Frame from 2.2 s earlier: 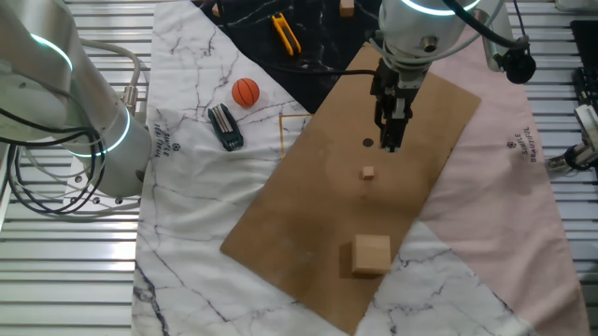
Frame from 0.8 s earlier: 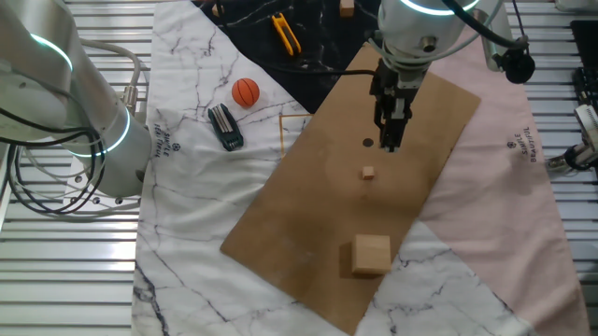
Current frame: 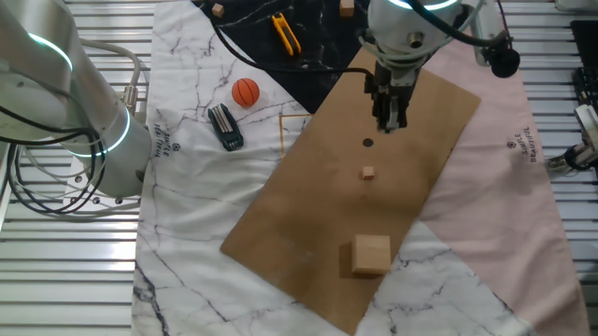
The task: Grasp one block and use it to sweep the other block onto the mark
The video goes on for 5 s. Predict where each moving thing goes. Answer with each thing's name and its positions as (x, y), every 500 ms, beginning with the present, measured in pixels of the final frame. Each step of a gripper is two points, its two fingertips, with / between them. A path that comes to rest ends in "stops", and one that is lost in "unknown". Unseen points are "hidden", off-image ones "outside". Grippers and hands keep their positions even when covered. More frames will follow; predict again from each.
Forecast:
gripper: (382, 117)/(383, 130) (381, 122)/(381, 124) (381, 122)/(381, 124) (381, 122)/(381, 124) (381, 122)/(381, 124) (381, 122)/(381, 122) stops

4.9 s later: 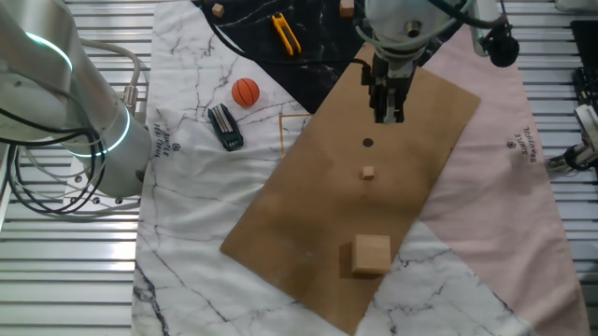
gripper: (380, 118)/(380, 118) (381, 143)/(381, 143) (378, 185)/(378, 185) (379, 222)/(379, 222) (395, 228)/(395, 228) (376, 244)/(376, 244) (369, 248)/(369, 248) (370, 252)/(370, 252) stops

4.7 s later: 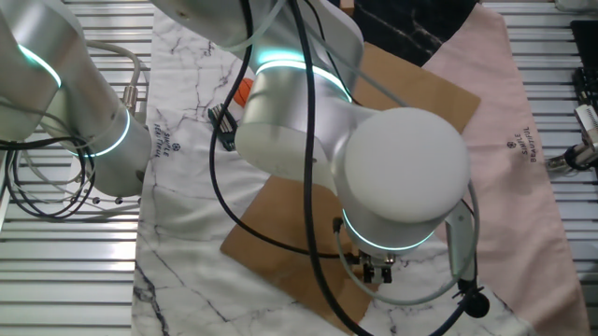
gripper: (371, 253)/(371, 253) (371, 253)/(371, 253) (371, 244)/(372, 262) (375, 242)/(377, 265) (375, 238)/(379, 271) (377, 236)/(380, 269) (378, 235)/(381, 267) (378, 235)/(381, 268) (378, 235)/(380, 268) (378, 232)/(381, 271) (377, 231)/(380, 274)

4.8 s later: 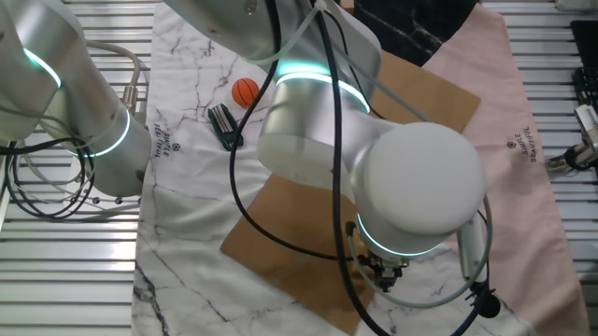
gripper: (377, 230)/(380, 273) (377, 231)/(380, 274) (375, 231)/(378, 275) (375, 232)/(378, 275) (374, 237)/(376, 270) (374, 238)/(376, 270) (374, 239)/(375, 270) (373, 238)/(375, 269) (374, 238)/(375, 269) (375, 236)/(376, 267) (377, 227)/(380, 258)

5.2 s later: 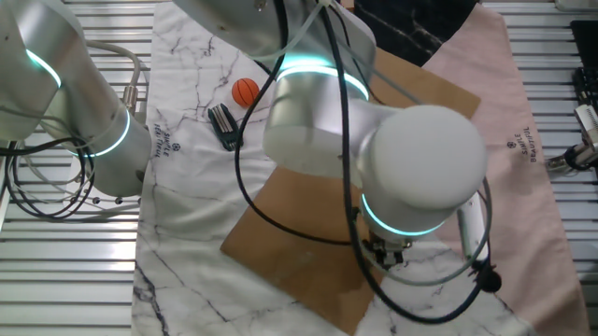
large wooden block: (377, 242) (377, 229) (377, 216) (377, 204) (377, 199) (377, 196) (376, 193) (376, 192) (376, 189) stops
gripper: (378, 222)/(381, 253) (380, 208)/(383, 238) (380, 197)/(384, 226) (379, 184)/(383, 212) (378, 181)/(383, 208) (378, 179)/(383, 206) (378, 177)/(383, 204) (378, 175)/(382, 202) (377, 172)/(382, 199) stops

